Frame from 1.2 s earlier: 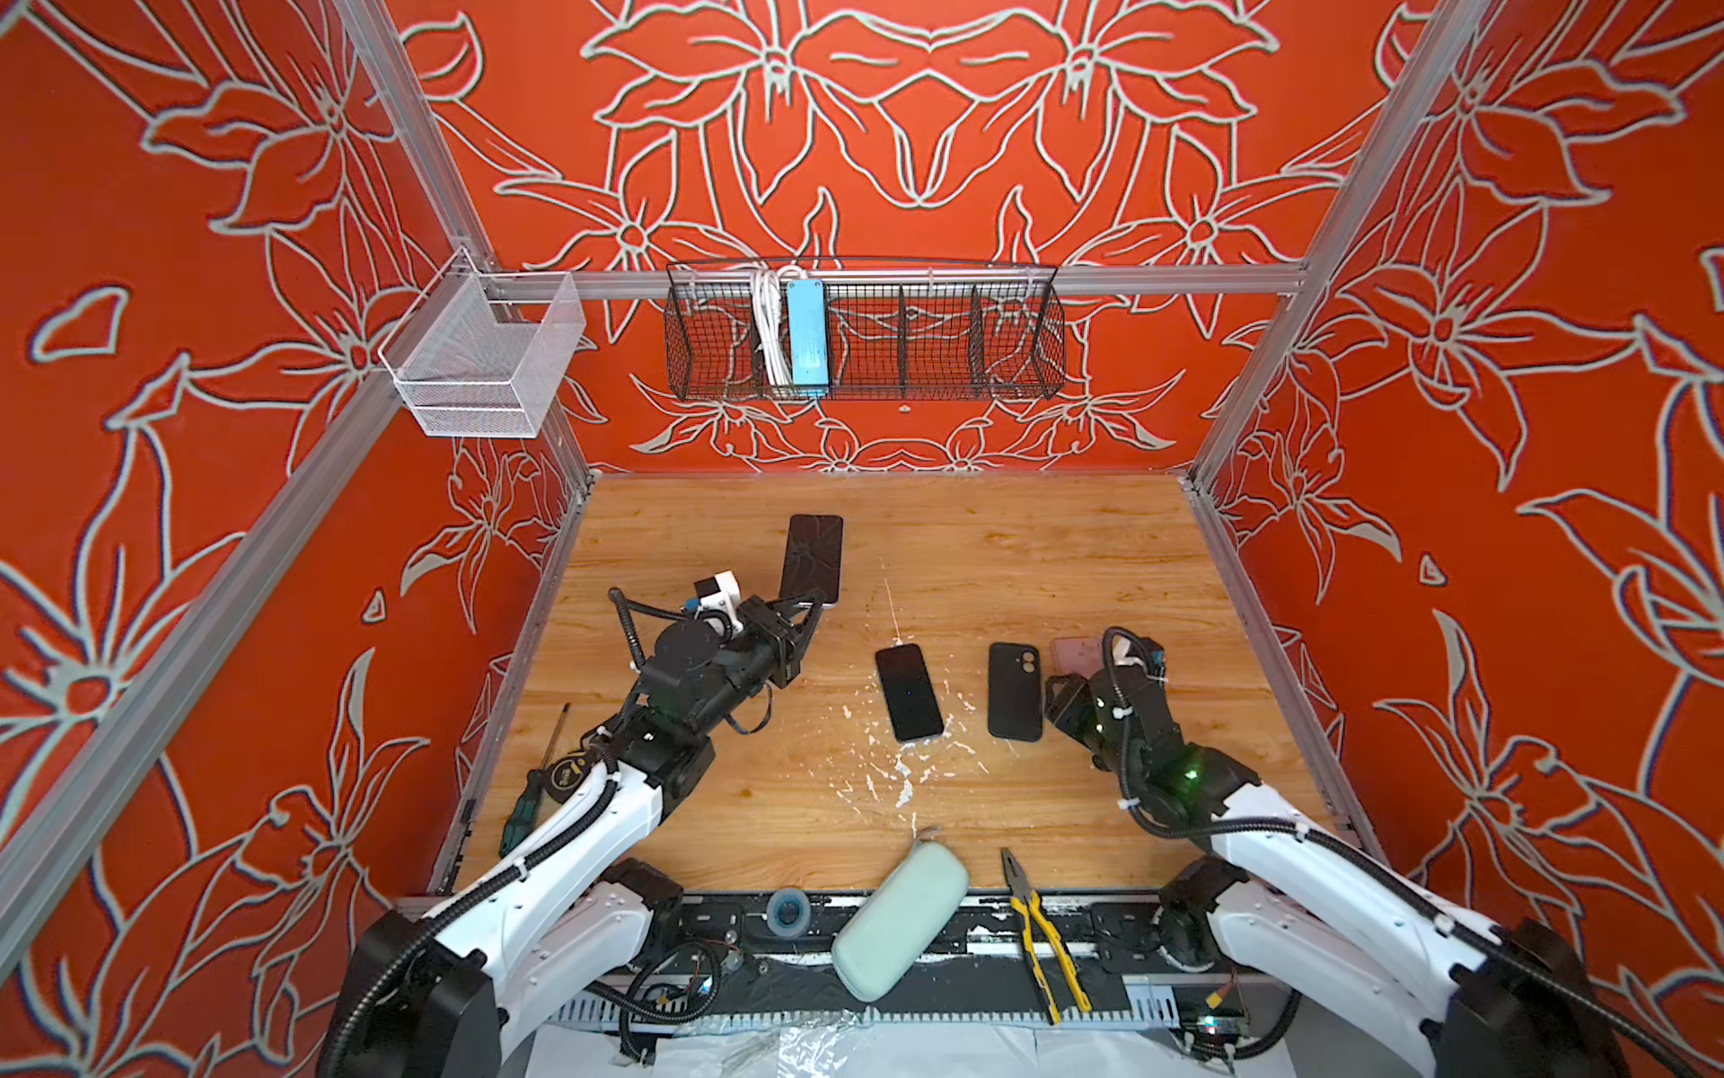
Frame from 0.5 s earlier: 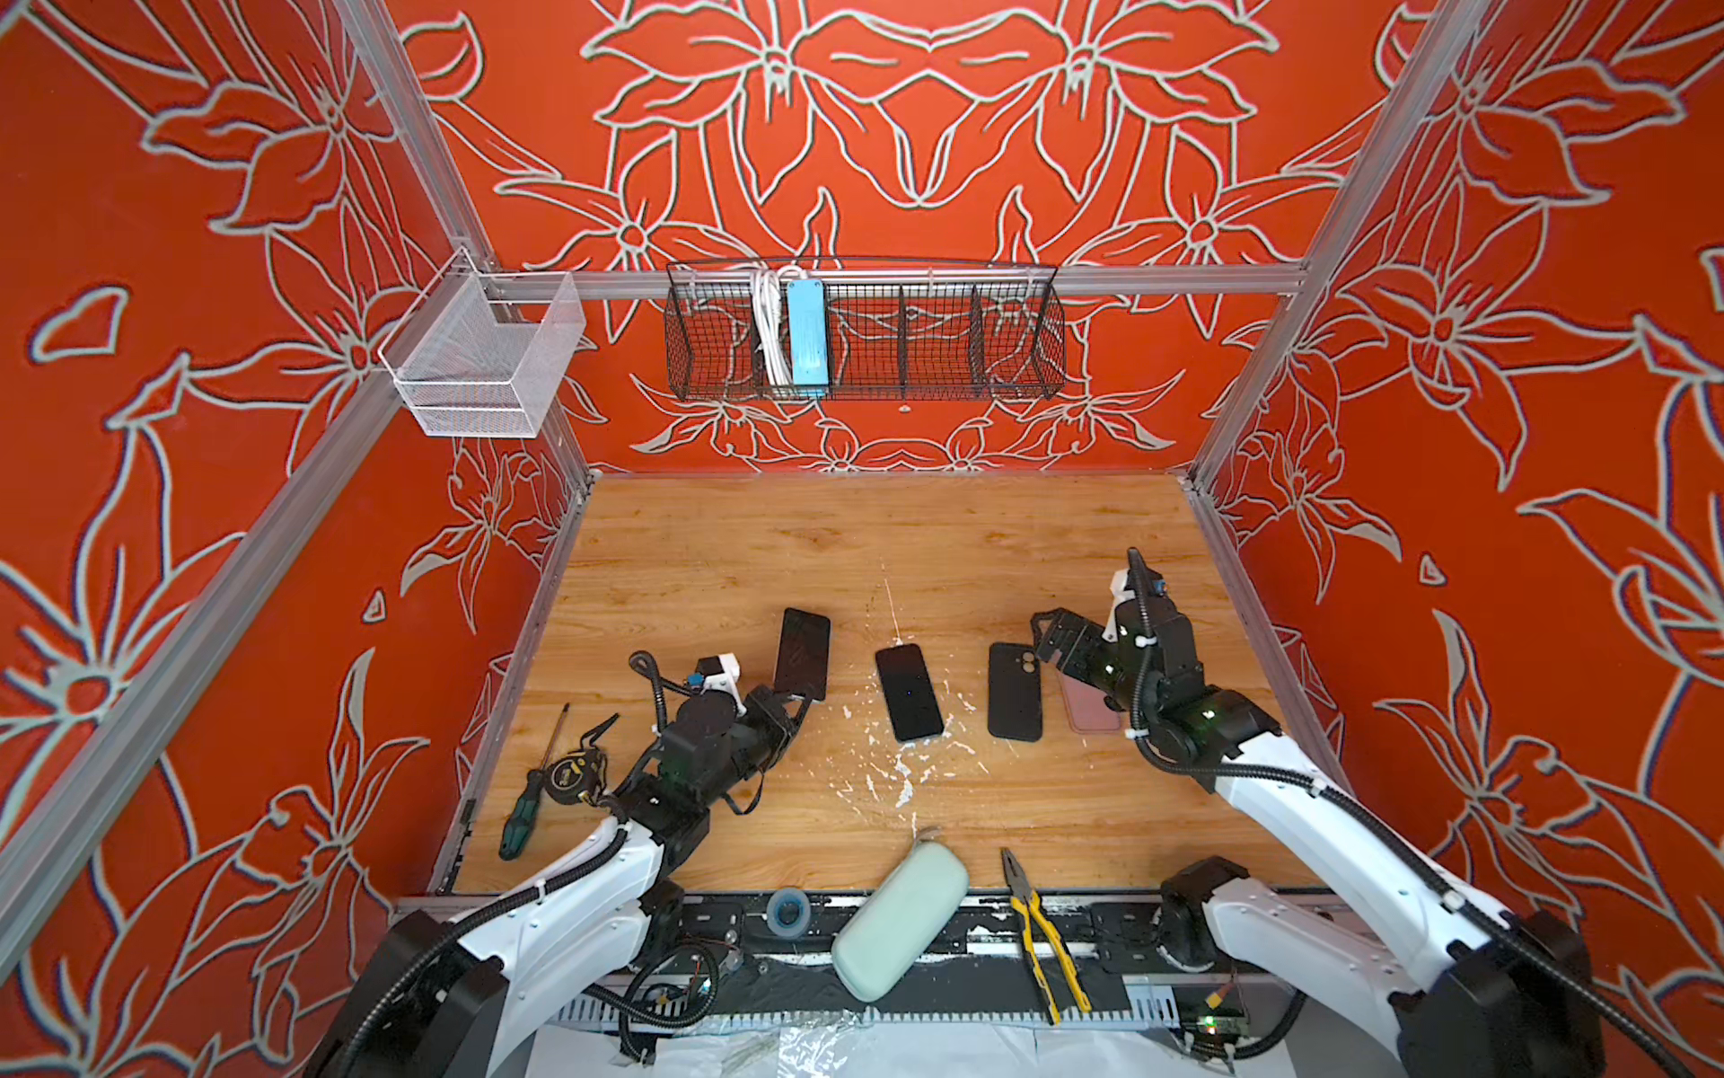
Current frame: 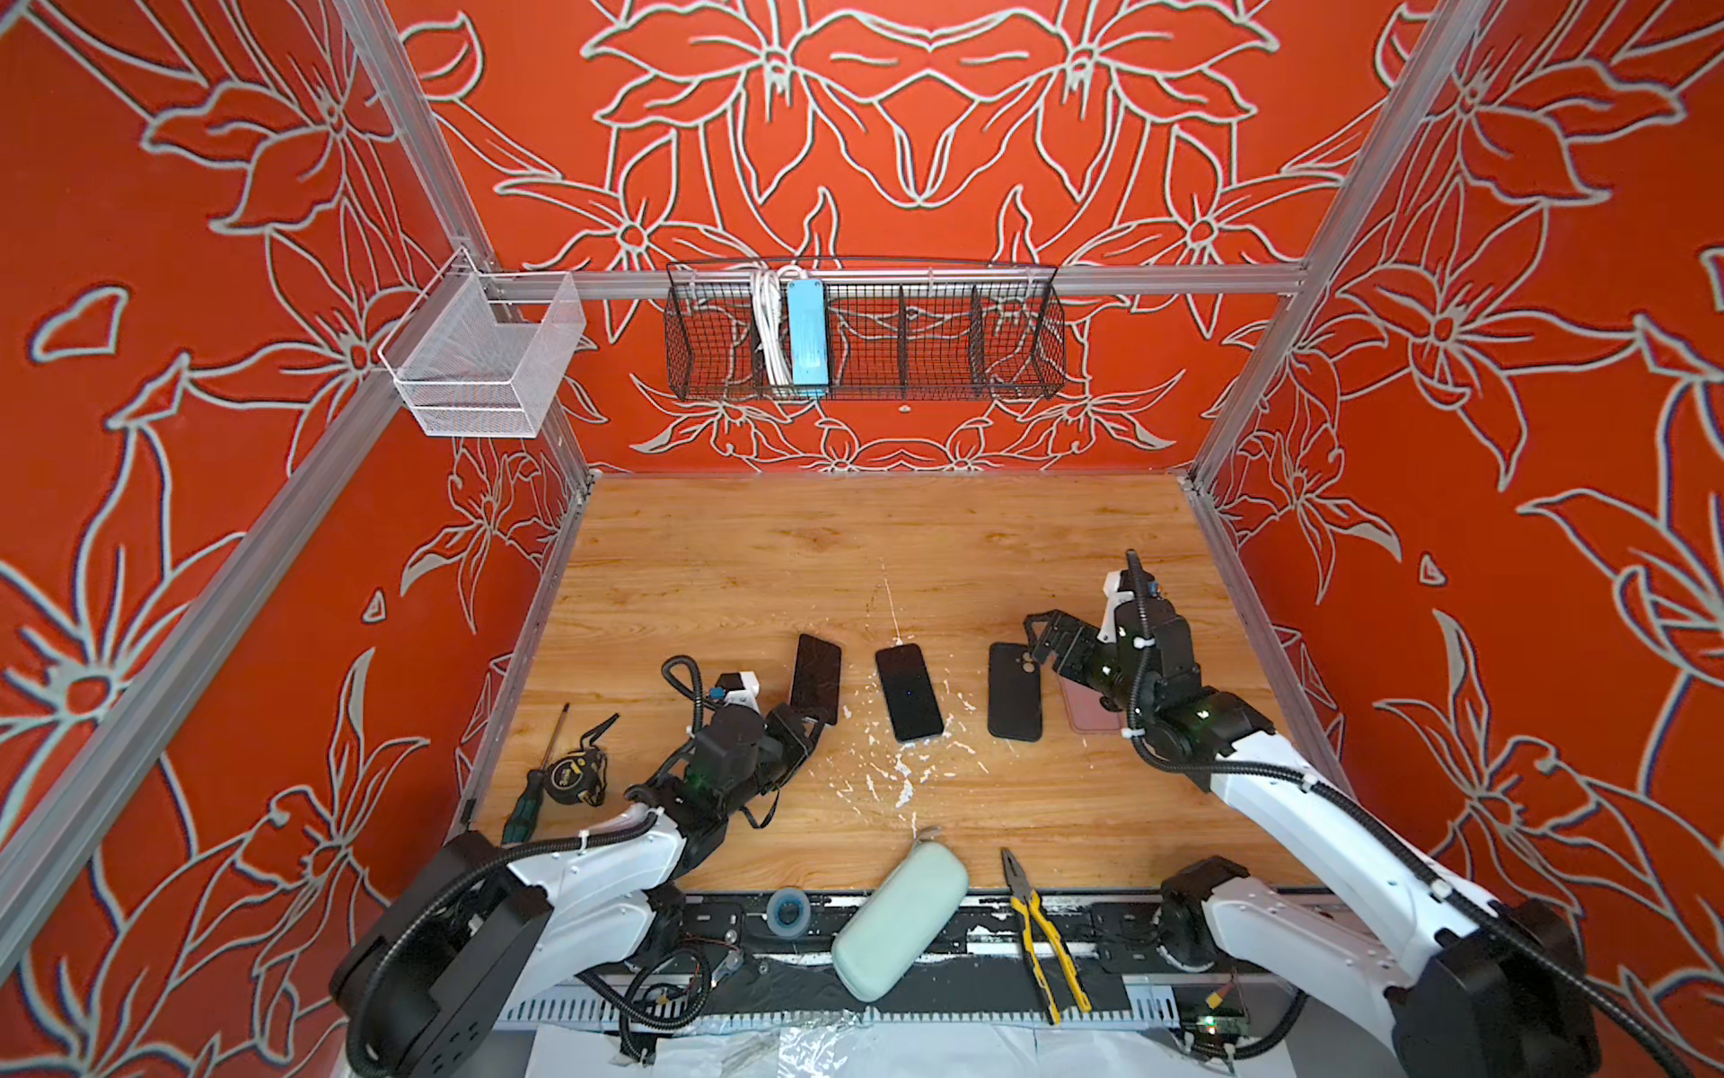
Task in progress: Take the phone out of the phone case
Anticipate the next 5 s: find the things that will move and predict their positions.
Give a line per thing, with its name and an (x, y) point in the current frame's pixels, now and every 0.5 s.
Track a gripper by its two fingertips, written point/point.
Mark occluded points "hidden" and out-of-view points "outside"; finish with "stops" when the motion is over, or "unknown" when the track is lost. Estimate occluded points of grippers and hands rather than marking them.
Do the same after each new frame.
robot's left gripper: (822, 716)/(824, 714) (839, 715)/(840, 712) (846, 717)/(852, 709) (846, 731)/(853, 719) (844, 733)/(853, 719) (835, 740)/(851, 719) (778, 688)/(820, 662) (728, 627)/(786, 605) (715, 627)/(775, 608) (703, 626)/(767, 612) (691, 628)/(759, 619)
robot's right gripper: (1027, 617)/(1077, 641) (1032, 622)/(1081, 646) (1037, 623)/(1086, 649) (1040, 630)/(1088, 655) (1040, 630)/(1088, 654) (1040, 633)/(1090, 656) (1022, 605)/(1075, 617) (1024, 600)/(1078, 608) (1037, 598)/(1093, 605) (1043, 594)/(1101, 601) (1047, 595)/(1107, 599)

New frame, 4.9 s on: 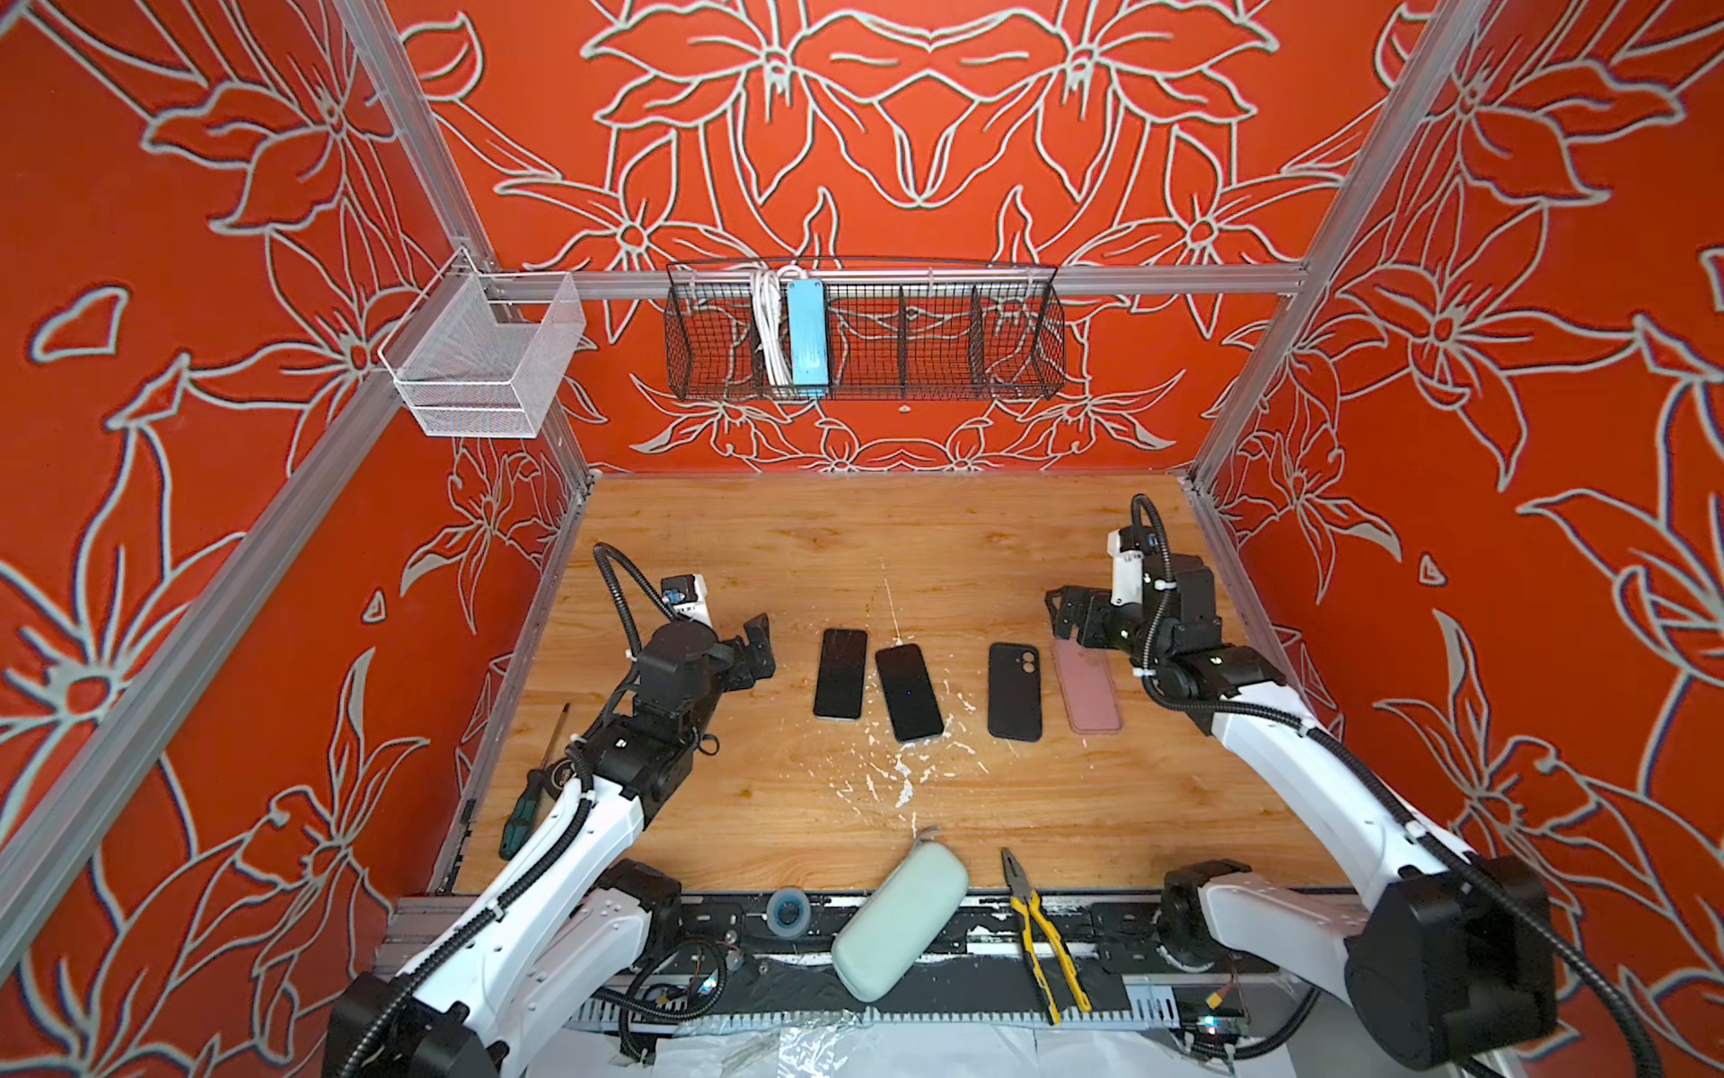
robot's left gripper: (695, 628)/(762, 618) (649, 647)/(718, 636) (640, 658)/(705, 646) (660, 640)/(722, 632) (662, 642)/(725, 635) (662, 642)/(725, 635) (663, 646)/(726, 640) (671, 638)/(733, 635) stops
robot's right gripper: (1046, 592)/(1105, 597) (1056, 626)/(1118, 623) (1062, 624)/(1126, 618) (1080, 627)/(1142, 625) stops

